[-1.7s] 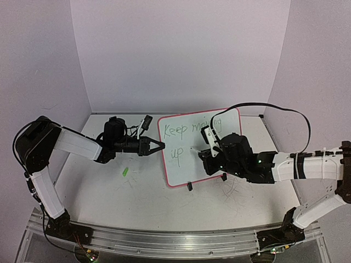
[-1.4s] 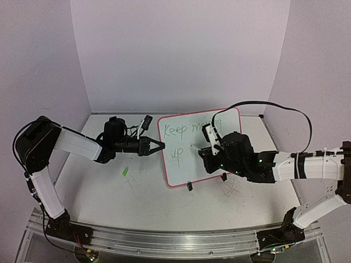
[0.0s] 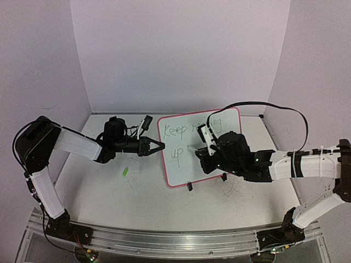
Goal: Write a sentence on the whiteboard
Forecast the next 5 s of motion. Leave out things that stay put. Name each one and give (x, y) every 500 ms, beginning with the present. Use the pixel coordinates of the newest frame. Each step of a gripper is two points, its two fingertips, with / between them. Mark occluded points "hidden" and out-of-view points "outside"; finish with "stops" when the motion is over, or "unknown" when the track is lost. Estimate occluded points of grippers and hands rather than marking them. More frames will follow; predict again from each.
robot's right gripper: (197, 153)/(198, 152) (194, 154)/(195, 154) (193, 153)/(195, 152) (194, 156)/(195, 155) (195, 160)/(196, 159) (196, 156)/(198, 155) (197, 152)/(198, 151) (198, 156)/(200, 155) (199, 159)/(200, 158) (199, 155)/(200, 154) (199, 151)/(200, 150)

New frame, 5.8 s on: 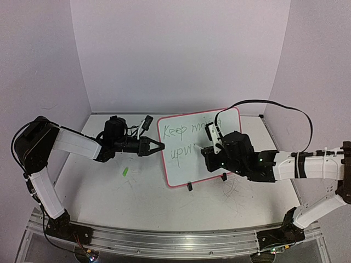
robot's right gripper: (203, 151)/(204, 150) (203, 154)/(204, 153) (204, 153)/(206, 152) (200, 153)/(201, 152) (200, 157)/(201, 157) (203, 156)/(204, 155) (204, 150)/(205, 150) (203, 153)/(204, 153) (208, 150)/(209, 150) (209, 153)/(210, 152) (205, 150)/(207, 150)

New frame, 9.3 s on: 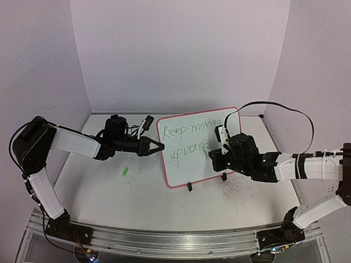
white marker pen: (212, 153) (214, 155) (216, 149) (217, 146) (216, 147) (217, 150) (220, 153) (222, 155) (223, 152) (232, 144) (238, 139)
robot's left gripper: (163, 147)/(163, 147) (163, 147)/(163, 147) (163, 147)/(163, 147) (162, 147)/(163, 147) (162, 147)/(163, 147) (162, 147)/(163, 147) (162, 147)/(163, 147) (163, 147)/(163, 147) (163, 147)/(163, 147) (161, 146)/(163, 147) (148, 133)/(154, 136)
robot's right gripper: (211, 153)/(212, 153) (213, 154)/(215, 154) (215, 150)/(216, 150) (215, 144)/(216, 144) (215, 145)/(216, 145) (215, 150)/(216, 150) (219, 156)/(220, 156) (220, 155)/(222, 155) (219, 155)/(221, 155) (235, 136)/(236, 136) (237, 139)/(239, 139)

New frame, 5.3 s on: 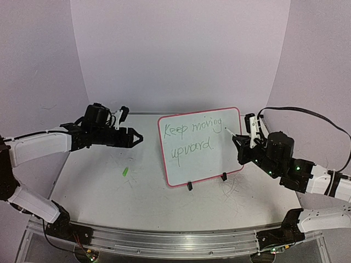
white marker pen: (236, 138) (229, 139) (229, 139) (225, 134) (190, 138) (177, 134) (169, 135) (168, 137) (166, 138) (163, 145) (159, 155)
green marker cap: (126, 172) (126, 172) (126, 172) hidden (142, 121) hidden hidden hidden hidden hidden hidden
robot's left gripper: (130, 140)/(142, 140) (121, 169)/(133, 170) (124, 172)/(128, 172) (119, 153)/(121, 153) (141, 122)/(142, 124) (146, 134)/(147, 137) (146, 136)/(147, 139) (146, 136)/(147, 139) (146, 138)/(147, 140) (151, 146)/(152, 149) (149, 156)/(149, 159)
robot's right gripper: (234, 138)/(235, 137) (227, 141)/(228, 140) (227, 140)/(229, 140) (222, 135)/(223, 134) (189, 139)/(190, 139) (171, 136)/(172, 136) (167, 138)/(168, 138) (166, 138)/(167, 137) (164, 139)/(165, 139) (161, 147)/(162, 147) (156, 157)/(157, 157)

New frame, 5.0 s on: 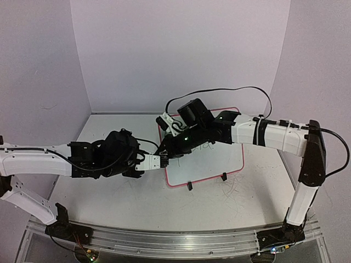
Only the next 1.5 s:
white marker pen: (159, 155) (177, 200) (185, 210) (186, 213)
green marker cap: hidden (163, 196) (171, 208) (172, 211)
robot's left gripper: (149, 156)/(149, 159) (146, 154)/(146, 154) (128, 141)/(140, 147) (105, 77)/(127, 75)
robot's right gripper: (156, 157)/(157, 157) (191, 134)/(192, 133) (202, 137)/(213, 133) (258, 79)/(280, 83)

